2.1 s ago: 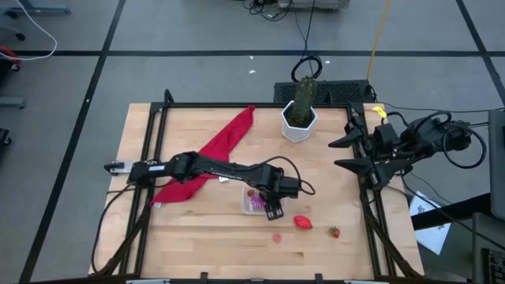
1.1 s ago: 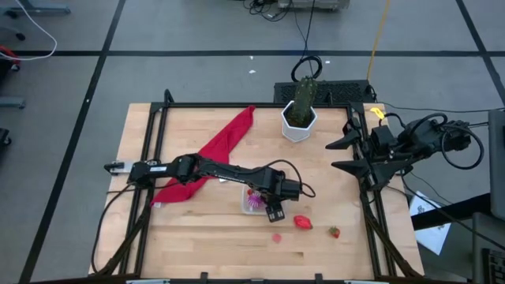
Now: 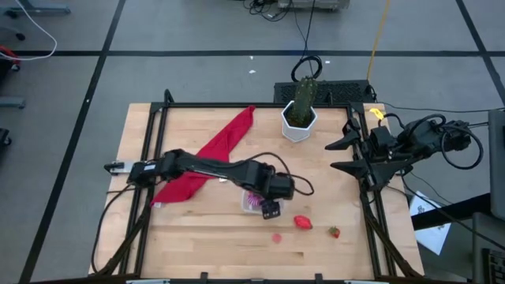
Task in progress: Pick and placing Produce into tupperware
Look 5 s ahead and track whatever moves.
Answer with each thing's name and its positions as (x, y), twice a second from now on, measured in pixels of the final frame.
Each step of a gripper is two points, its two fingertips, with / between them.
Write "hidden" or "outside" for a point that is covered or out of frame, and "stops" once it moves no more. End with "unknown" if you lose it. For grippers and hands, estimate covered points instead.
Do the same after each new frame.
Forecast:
robot's left gripper: (270, 185)/(274, 204) (271, 219)/(275, 241) (278, 225)/(282, 246) (277, 222)/(282, 242) (275, 221)/(279, 242) (274, 221)/(279, 241) (274, 221)/(278, 241) (275, 224)/(279, 239) (276, 227)/(279, 238) (276, 229)/(278, 237) (275, 232)/(277, 238)

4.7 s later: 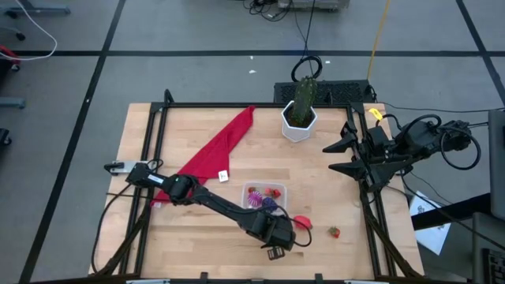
robot's left gripper: (276, 230)/(278, 237) (278, 234)/(280, 240) (279, 209)/(281, 215) (277, 195)/(279, 201) (275, 194)/(278, 200) (276, 194)/(279, 200) (276, 194)/(279, 200) (276, 192)/(279, 200) (275, 190)/(280, 201) (276, 197)/(280, 210) (268, 237)/(268, 253)
robot's right gripper: (328, 166)/(323, 151) (329, 165)/(323, 151) (329, 165)/(323, 151) (328, 166)/(323, 152) (325, 168)/(320, 154) (324, 169)/(318, 155) (324, 169)/(319, 155) (324, 169)/(318, 155) (324, 169)/(319, 155) (324, 169)/(318, 155) (332, 191)/(322, 177)

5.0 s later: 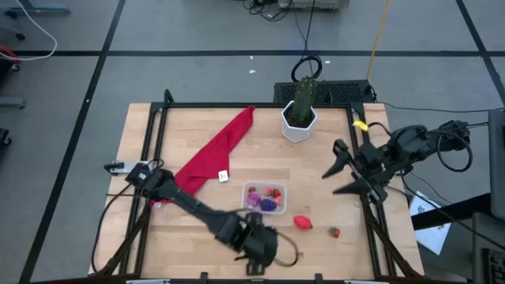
robot's left gripper: (268, 237)/(268, 253) (228, 230)/(233, 245) (220, 231)/(227, 245) (213, 228)/(220, 241) (213, 228)/(221, 240) (213, 228)/(221, 240) (213, 228)/(221, 240) (213, 228)/(221, 240) (213, 228)/(221, 240) (212, 229)/(220, 241) (193, 225)/(202, 236)
robot's right gripper: (332, 191)/(322, 177) (327, 222)/(316, 210) (308, 203)/(307, 191) (313, 202)/(313, 190) (306, 207)/(305, 196) (299, 212)/(297, 201) (308, 231)/(302, 219) (310, 235)/(302, 223) (310, 215)/(308, 204) (306, 226)/(305, 214) (308, 229)/(307, 217)

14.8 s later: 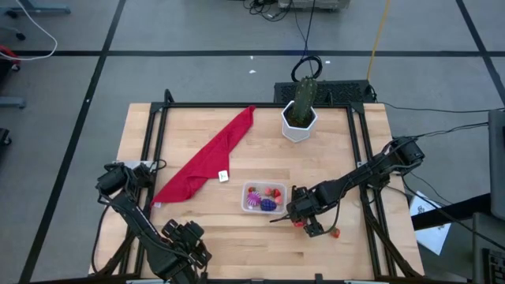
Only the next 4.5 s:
red oval toy fruit: (300, 222) (300, 222) (299, 219) (297, 216) (290, 213) (272, 204) (261, 201) (260, 202) (260, 199) (256, 194)
robot's right gripper: (303, 227)/(297, 208) (302, 226)/(296, 207) (300, 222)/(296, 210) (300, 222)/(297, 210) (291, 221)/(288, 208) (272, 211)/(270, 198) (267, 208)/(265, 195) (267, 210)/(264, 197) (269, 208)/(265, 196) (273, 202)/(270, 191)

